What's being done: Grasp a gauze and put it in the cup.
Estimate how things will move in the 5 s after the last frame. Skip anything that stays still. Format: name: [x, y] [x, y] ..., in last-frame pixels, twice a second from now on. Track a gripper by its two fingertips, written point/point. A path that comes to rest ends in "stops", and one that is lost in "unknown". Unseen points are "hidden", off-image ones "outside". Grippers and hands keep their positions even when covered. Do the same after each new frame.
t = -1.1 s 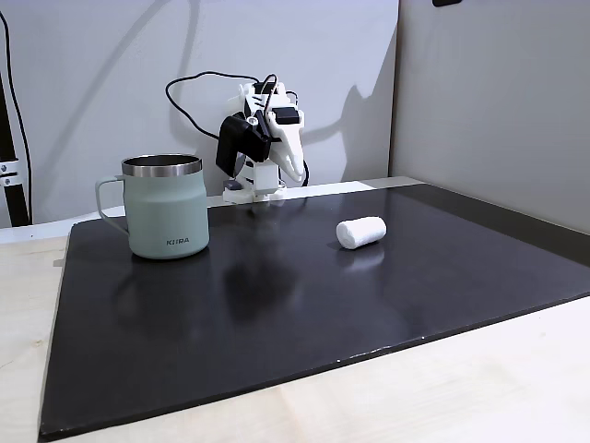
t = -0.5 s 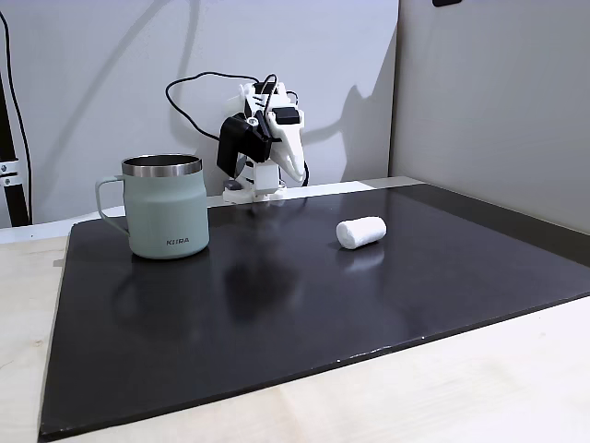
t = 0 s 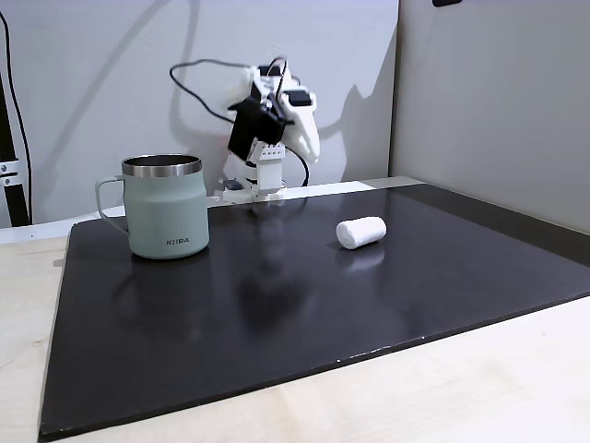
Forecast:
white gauze roll: [360, 233] [360, 233] [360, 233] [360, 233] [358, 231] [354, 225] [349, 196] [301, 126] [232, 123] [162, 119] [145, 124]
white robot gripper: [315, 160]/[312, 161] [341, 139]/[336, 143] [351, 159]/[335, 160] [363, 206]/[342, 198] [366, 233]/[347, 223] [365, 239]/[350, 229] [359, 209]/[345, 201] [305, 138]/[295, 136] [233, 135]/[234, 134] [160, 131]/[173, 131] [140, 136]/[157, 137]

